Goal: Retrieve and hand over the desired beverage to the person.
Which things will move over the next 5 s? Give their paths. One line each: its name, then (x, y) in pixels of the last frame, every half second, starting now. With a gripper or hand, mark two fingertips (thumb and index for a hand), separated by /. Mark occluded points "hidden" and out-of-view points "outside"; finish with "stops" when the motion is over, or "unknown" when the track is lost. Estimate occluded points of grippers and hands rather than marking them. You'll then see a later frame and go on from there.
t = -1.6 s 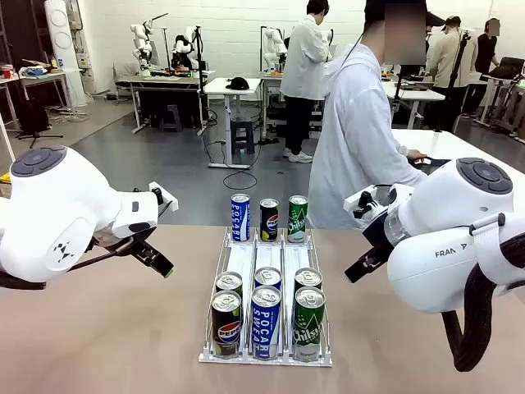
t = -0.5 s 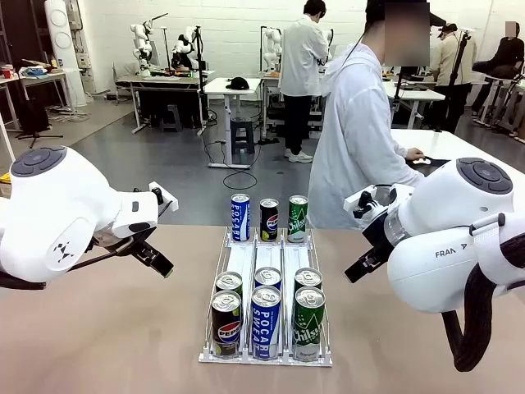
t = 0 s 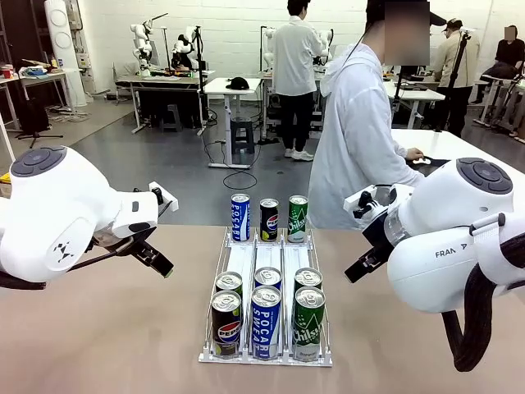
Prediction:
black serving tray: (448, 178) (448, 178) (448, 178) (431, 178) (418, 176) (409, 172) (378, 170) (323, 166) (301, 164) (286, 163) (277, 164)
hand on the left: outside outside (466, 188)/(471, 196) (441, 188)/(444, 195) (418, 184)/(418, 191) (382, 171)/(380, 181) (334, 165)/(335, 173) (276, 161)/(273, 168) (252, 155)/(248, 162) (238, 149)/(232, 156) (225, 149)/(219, 157)
hand on the right: (415, 158)/(423, 157) (414, 158)/(422, 157) (413, 158)/(422, 158) (403, 158)/(411, 158) (408, 154)/(418, 155) (418, 158)/(428, 157) (402, 160)/(410, 158) (365, 161)/(372, 163) (353, 162)/(358, 167) (348, 164)/(351, 172) (342, 164)/(345, 173)
robot's left gripper: (167, 274)/(142, 255) (159, 261)/(134, 241) (134, 193)/(111, 172) (127, 183)/(102, 161) (103, 166)/(87, 150) (8, 152)/(12, 152) outside stops
robot's right gripper: (376, 261)/(348, 279) (380, 247)/(352, 266) (440, 183)/(404, 202) (445, 173)/(408, 191) (464, 171)/(434, 185) outside outside outside outside stops

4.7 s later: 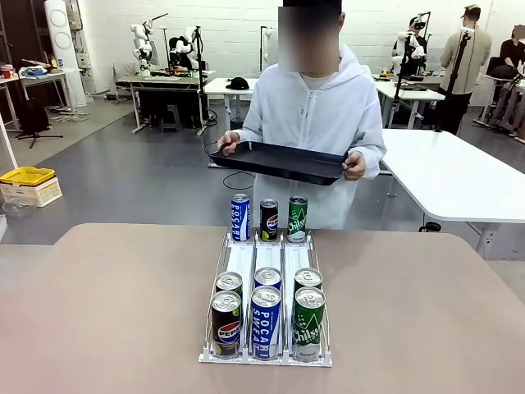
black serving tray: (281, 163) (275, 165) (269, 168) (264, 170) (270, 167) (276, 165) (278, 167) stops
blue Pocari Sweat can: (240, 218) (240, 218) (240, 218) (240, 218) (240, 218) (240, 218) (240, 218) (240, 218) (240, 191) (241, 157) (242, 152)
hand on the left: (232, 146)/(226, 154) (221, 152)/(215, 160) (210, 157)/(205, 166) (201, 161)/(197, 171) (208, 158)/(204, 167) (219, 157)/(213, 165) (221, 152)/(210, 161) (254, 193)/(226, 204) (252, 171)/(227, 180) (252, 138)/(228, 142) (255, 133)/(230, 137)
hand on the right: (345, 164)/(348, 173) (340, 164)/(344, 173) (334, 164)/(340, 172) (329, 163)/(335, 171) (331, 161)/(337, 169) (332, 162)/(339, 169) (331, 164)/(338, 170) stops

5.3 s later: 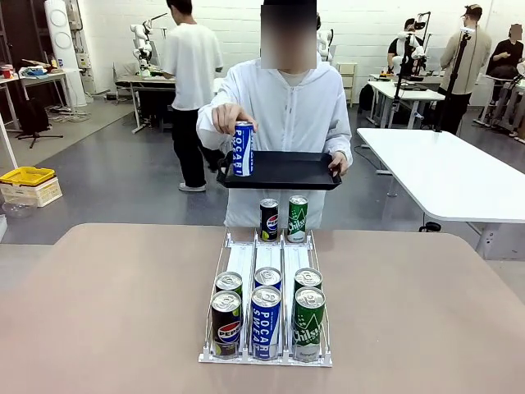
blue Pocari Sweat can: (243, 149) (242, 183) (240, 218) stops
hand on the left: (256, 130)/(231, 133) (255, 163)/(229, 170) (253, 195)/(227, 208) (225, 174)/(214, 186) (218, 168)/(210, 180) (219, 168)/(210, 180) (221, 165)/(213, 176) (227, 159)/(219, 168) (229, 156)/(222, 166) (229, 154)/(225, 163) outside
robot's left gripper: outside outside outside outside outside (112, 160)/(86, 154) (197, 225)/(149, 212) (222, 226)/(171, 217) (220, 226)/(169, 217) (233, 235)/(182, 226) (264, 269)/(209, 262)

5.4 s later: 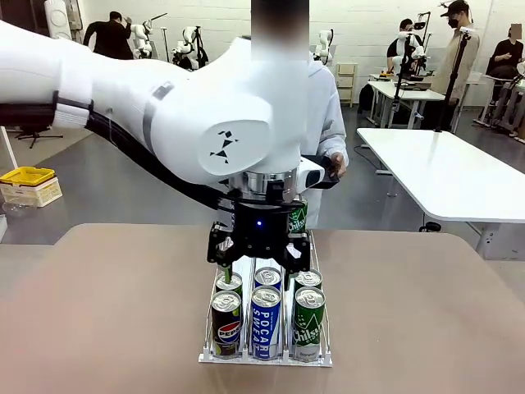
robot's left gripper: (283, 285)/(230, 279) (289, 289)/(238, 283) (289, 287)/(239, 283) (289, 288)/(239, 283) (291, 297)/(242, 291) (290, 299)/(241, 294) (288, 299)/(240, 295) (289, 303)/(241, 298) (267, 304)/(266, 304) (268, 303)/(267, 303) (276, 303)/(258, 301)

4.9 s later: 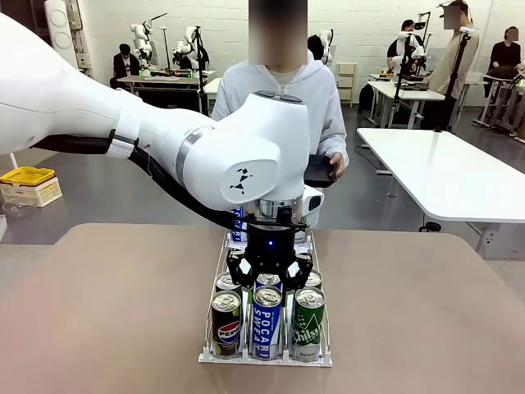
black serving tray: (274, 169) (276, 167) (281, 165) (286, 164) (276, 162) (262, 189) (260, 196) (259, 201) (260, 202) (267, 201) (273, 200)
blue Pocari Sweat can: (267, 323) (263, 300) (252, 192) (261, 172) (261, 172) (261, 172) (261, 172) (261, 173) (259, 168) (252, 166) (247, 170)
blue Pocari Sweat can: (267, 301) (267, 304) (266, 323) stops
hand on the left: outside (221, 158)/(213, 167) (230, 156)/(225, 165) (242, 150)/(231, 159) (227, 142)/(217, 157) (202, 161)/(189, 178) (198, 169)/(185, 188) (196, 174)/(182, 195) (197, 174)/(183, 194) (203, 173)/(189, 193) (209, 173)/(195, 191)
hand on the right: (331, 163)/(336, 175) (331, 161)/(339, 172) (337, 158)/(346, 169) (342, 154)/(348, 168) (337, 149)/(342, 163) (329, 166)/(340, 190) (328, 168)/(339, 194) (328, 169)/(339, 197) (328, 170)/(340, 199) (334, 171)/(348, 199) (340, 171)/(354, 198)
robot's left gripper: (273, 303)/(261, 302) (279, 272)/(249, 268) (269, 164)/(234, 164) (278, 147)/(246, 143) (279, 146)/(247, 142) (280, 147)/(248, 143) (280, 147)/(248, 143) (280, 147)/(248, 143) (276, 143)/(247, 140) (265, 145)/(238, 142) (260, 149)/(235, 148)

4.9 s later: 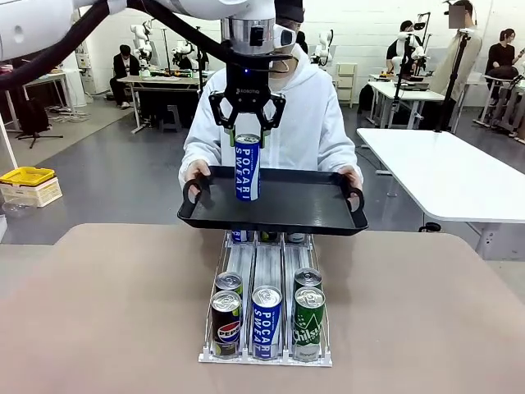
black serving tray: (272, 200) (275, 197) (274, 198) (274, 196) (272, 176) (274, 157) (269, 162) (265, 168) (263, 171) stops
blue Pocari Sweat can: (247, 167) (248, 178) (247, 181) (246, 181) (248, 159) (251, 142) (249, 150) (246, 156) stops
green Chilsung Cider can: (297, 219) (297, 219) (297, 219) (297, 219) (297, 219) (297, 219) (297, 219) (297, 219) (297, 219) (297, 215) (298, 204)
hand on the left: (208, 173)/(194, 191) (211, 172)/(197, 189) (213, 172)/(198, 189) (214, 169)/(199, 187) (217, 151)/(202, 167) (225, 138)/(211, 153) (223, 146)/(211, 159) (219, 157)/(210, 166) (215, 166)/(208, 172) stops
hand on the right: (340, 172)/(354, 199) (342, 170)/(355, 194) (341, 172)/(355, 195) (340, 172)/(353, 194) (338, 158)/(347, 178) (336, 144)/(342, 158) (325, 156)/(333, 165) (316, 165)/(325, 171) (320, 164)/(330, 169) (325, 159)/(336, 167) (313, 161)/(325, 171)
robot's left gripper: (261, 148)/(235, 146) (260, 158)/(235, 157) (261, 158)/(233, 157) (269, 153)/(228, 152) (268, 129)/(224, 126) (197, 116)/(154, 119) (129, 139)/(92, 142) (130, 139)/(92, 142) (113, 117)/(82, 124) (50, 102)/(41, 119) (12, 108)/(9, 126)

